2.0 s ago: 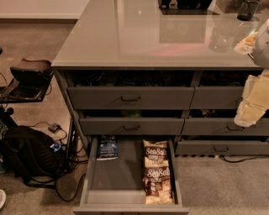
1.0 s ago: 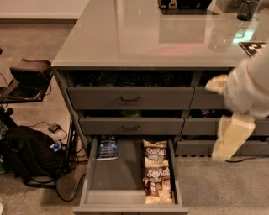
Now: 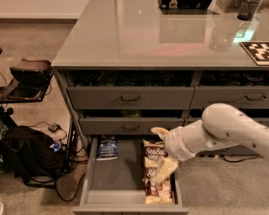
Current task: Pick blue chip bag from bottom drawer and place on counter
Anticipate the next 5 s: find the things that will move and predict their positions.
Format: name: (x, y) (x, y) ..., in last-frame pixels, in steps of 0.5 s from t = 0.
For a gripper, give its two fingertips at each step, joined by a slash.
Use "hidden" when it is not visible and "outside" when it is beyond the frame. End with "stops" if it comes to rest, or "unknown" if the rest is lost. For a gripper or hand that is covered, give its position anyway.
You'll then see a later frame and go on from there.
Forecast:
robot gripper with yellow fingers: (154, 181)/(152, 130) (139, 169)/(143, 125) (131, 165)/(138, 126) (129, 166)/(137, 128) (127, 168)/(136, 131) (122, 171)/(131, 137) (118, 171)/(127, 139) (116, 173)/(127, 143) (113, 171)/(125, 144) (110, 169)/(123, 145) (109, 170)/(122, 146)

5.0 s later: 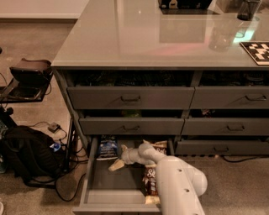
blue chip bag: (108, 147) (108, 147) (108, 147) (108, 147) (108, 147) (107, 147) (106, 147) (106, 148) (107, 150) (107, 153) (107, 155)
robot gripper with yellow fingers: (109, 170)/(122, 146) (104, 167)/(119, 144) (100, 164)/(116, 142) (98, 163)/(115, 142) (98, 164)/(115, 144) (99, 162)/(114, 145) (100, 161)/(113, 146) (101, 158)/(107, 152) (103, 160)/(109, 153) (105, 163)/(110, 154) (105, 166)/(111, 157)

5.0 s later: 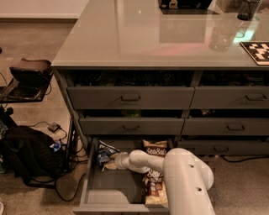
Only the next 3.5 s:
blue chip bag: (107, 155) (111, 153) (121, 138) (126, 134) (115, 148) (115, 154) (115, 155) (119, 150)
robot gripper with yellow fingers: (105, 166)/(111, 157) (109, 164)/(115, 155) (121, 148)/(128, 140) (122, 148)/(130, 139) (112, 164)/(119, 152) (113, 170)/(120, 158) (113, 169)/(120, 158) (117, 163)/(124, 152)

